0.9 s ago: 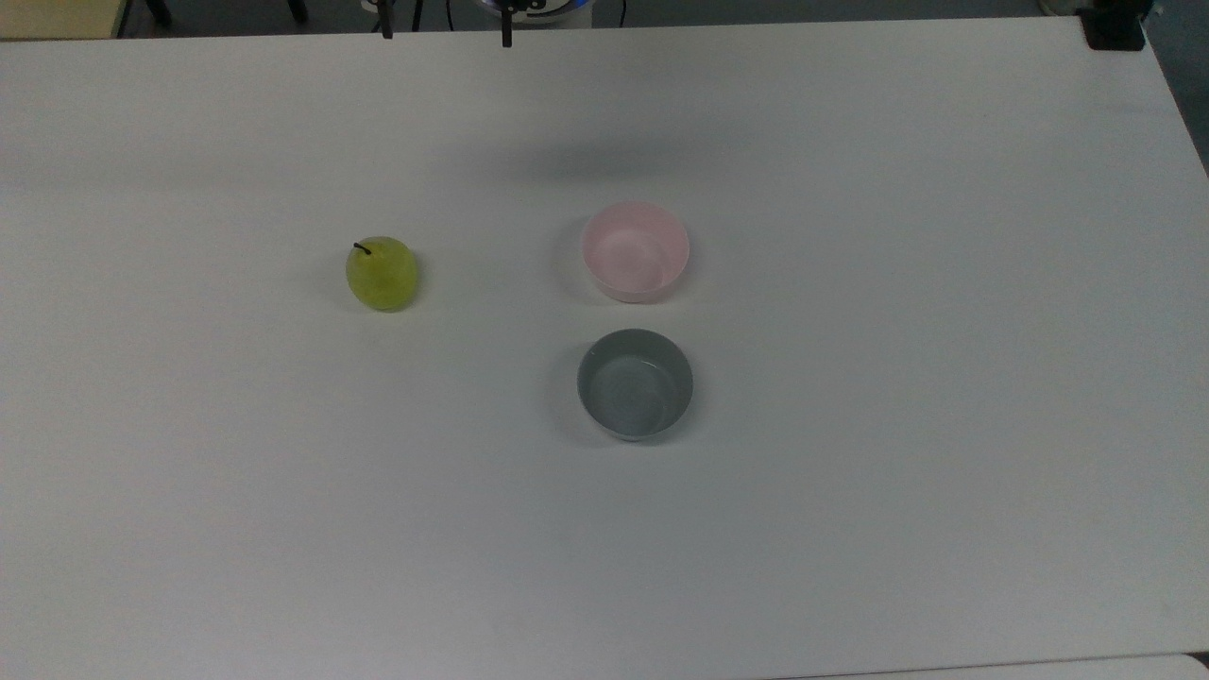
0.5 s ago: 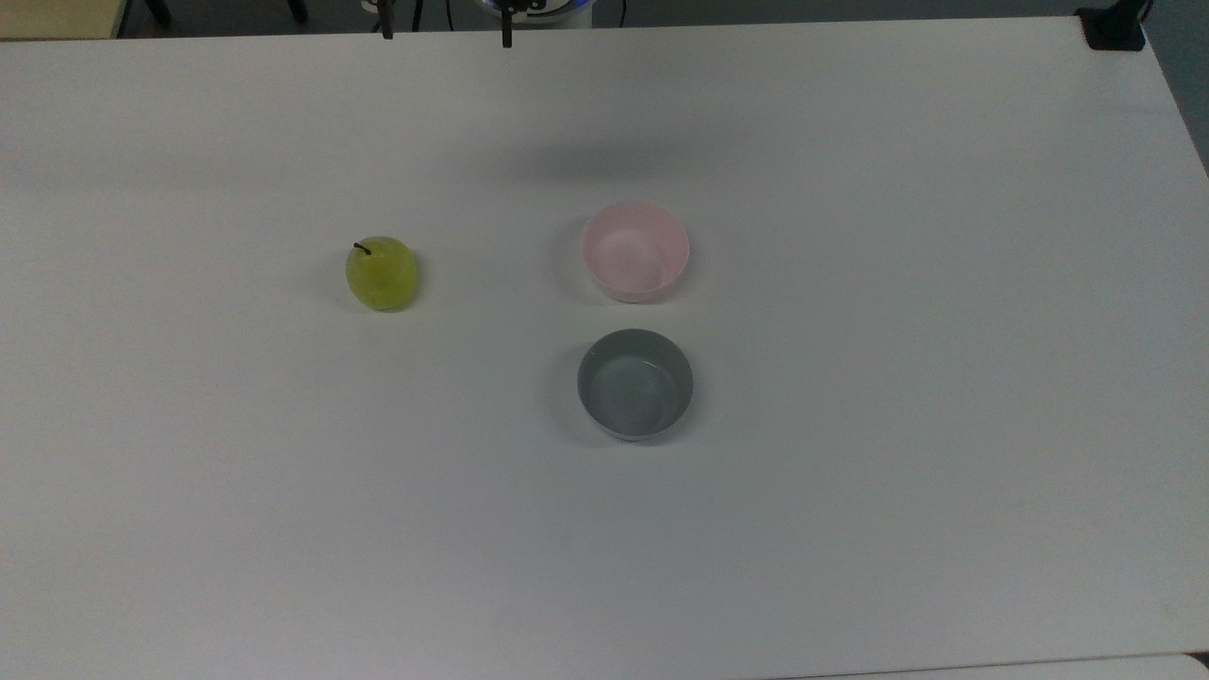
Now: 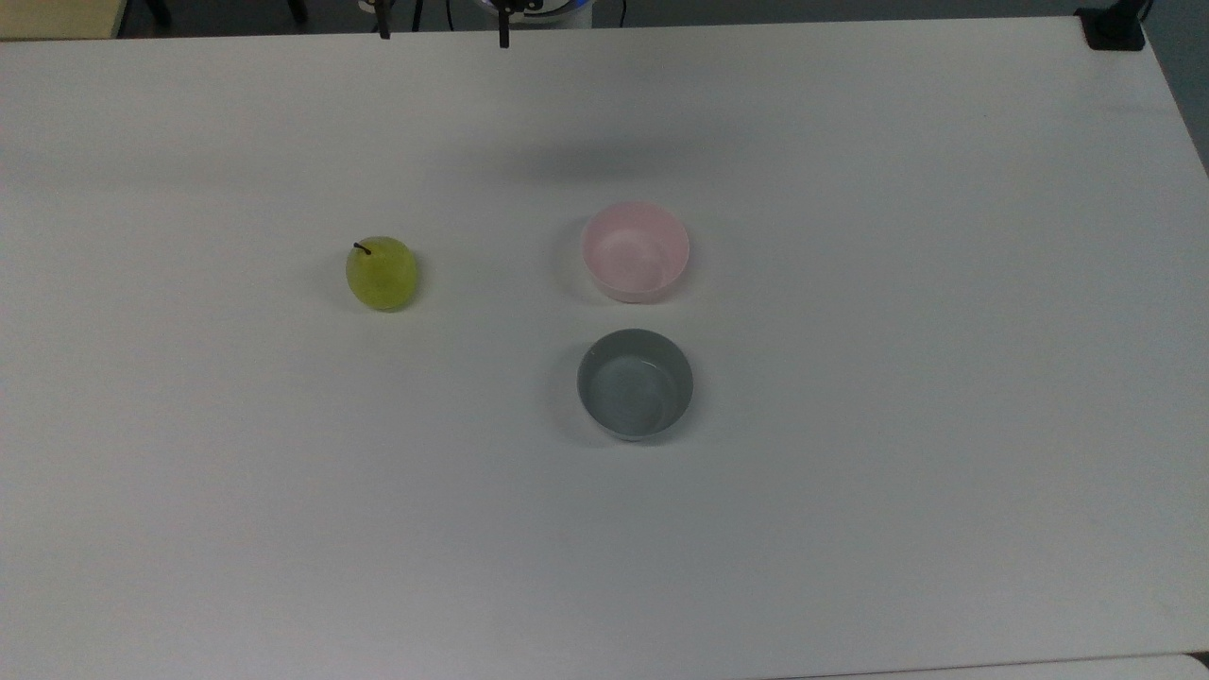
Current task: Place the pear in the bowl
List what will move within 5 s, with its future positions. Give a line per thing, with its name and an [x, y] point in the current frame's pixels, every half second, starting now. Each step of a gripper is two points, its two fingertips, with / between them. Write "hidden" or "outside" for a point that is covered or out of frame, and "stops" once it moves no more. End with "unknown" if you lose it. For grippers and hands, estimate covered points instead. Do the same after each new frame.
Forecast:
green pear: [382, 274] [382, 274] [382, 274] [382, 274] [382, 274] [382, 274] [384, 274] [366, 234] [358, 187] [441, 172] [635, 168]
black robot gripper: [385, 38]/[504, 47] [341, 41]/[460, 47] [295, 102]/[408, 103] [301, 182]/[404, 180] [329, 247]/[422, 242] [340, 269]/[428, 262] [346, 273]/[422, 267] [325, 234]/[404, 229] [313, 187]/[401, 183] [394, 176]/[484, 166] [592, 174]/[673, 159]

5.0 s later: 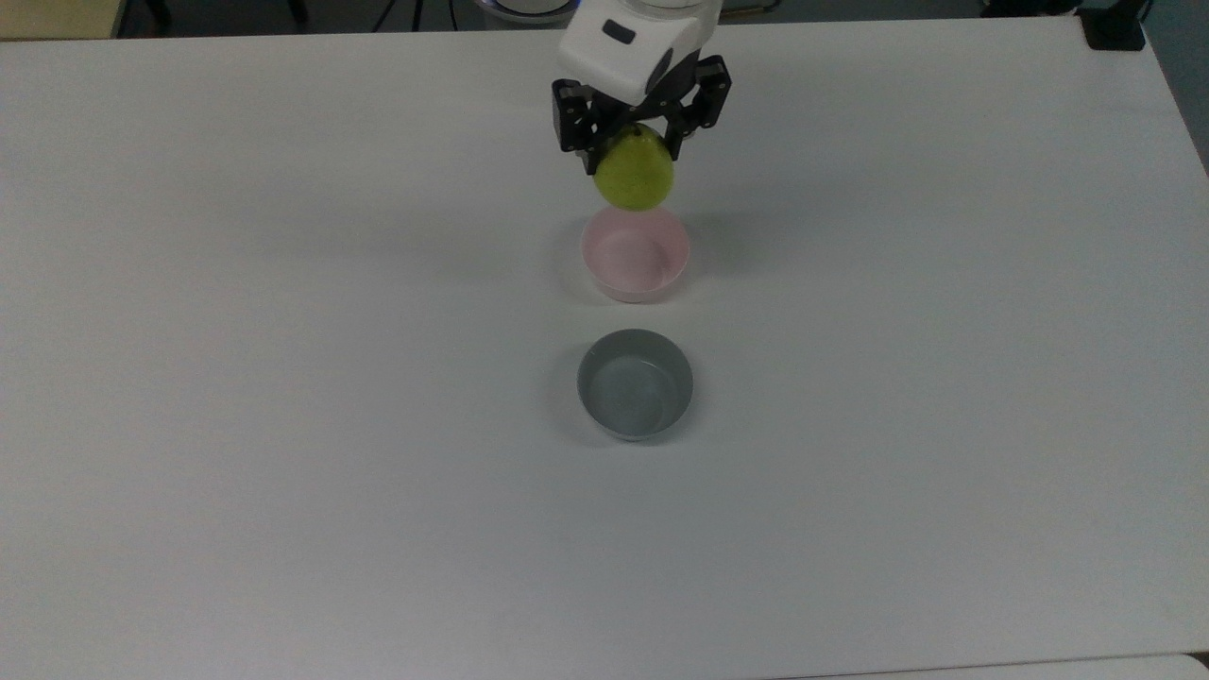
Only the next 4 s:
green pear: [635, 168] [652, 174] [651, 213] [646, 238] [635, 250] stops
black robot gripper: [591, 174]/[673, 159] [612, 179]/[687, 164] [613, 219]/[684, 204] [609, 242]/[677, 227] [599, 247]/[674, 230] [597, 246]/[678, 229] [569, 199]/[666, 187] [487, 138]/[600, 138] [409, 111]/[527, 122]

